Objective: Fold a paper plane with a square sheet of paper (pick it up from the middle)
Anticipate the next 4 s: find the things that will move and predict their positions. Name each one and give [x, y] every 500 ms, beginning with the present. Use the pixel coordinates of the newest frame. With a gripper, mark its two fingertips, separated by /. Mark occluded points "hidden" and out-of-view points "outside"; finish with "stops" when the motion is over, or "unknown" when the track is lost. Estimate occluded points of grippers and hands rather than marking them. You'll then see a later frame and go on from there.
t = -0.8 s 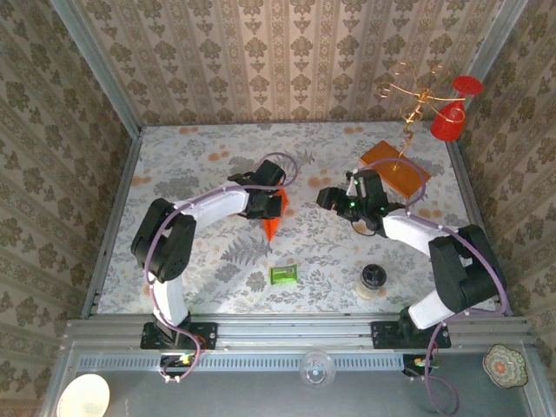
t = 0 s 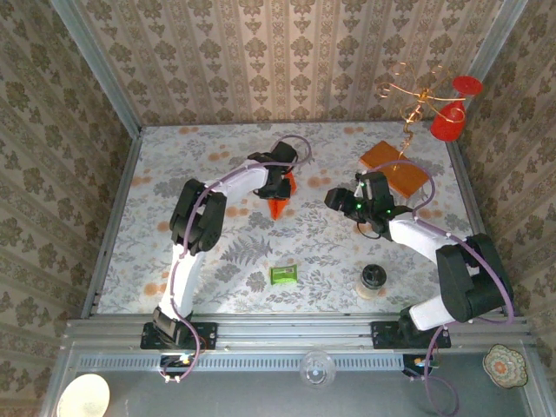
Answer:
robot's left gripper: [275, 195]/[280, 196] [272, 196]/[282, 197] [272, 196]/[285, 196] [250, 168]/[274, 166] [165, 204]/[196, 195] [145, 219]/[176, 209] [156, 208]/[185, 202] [174, 200]/[203, 200] [169, 198]/[199, 198]
robot's right gripper: [329, 197]/[345, 204] [330, 196]/[346, 204] [331, 199]/[347, 207] [352, 180]/[372, 187] [403, 187]/[434, 202] [407, 200]/[437, 214] [388, 191]/[419, 198] [378, 194]/[408, 197] [378, 193]/[408, 196]

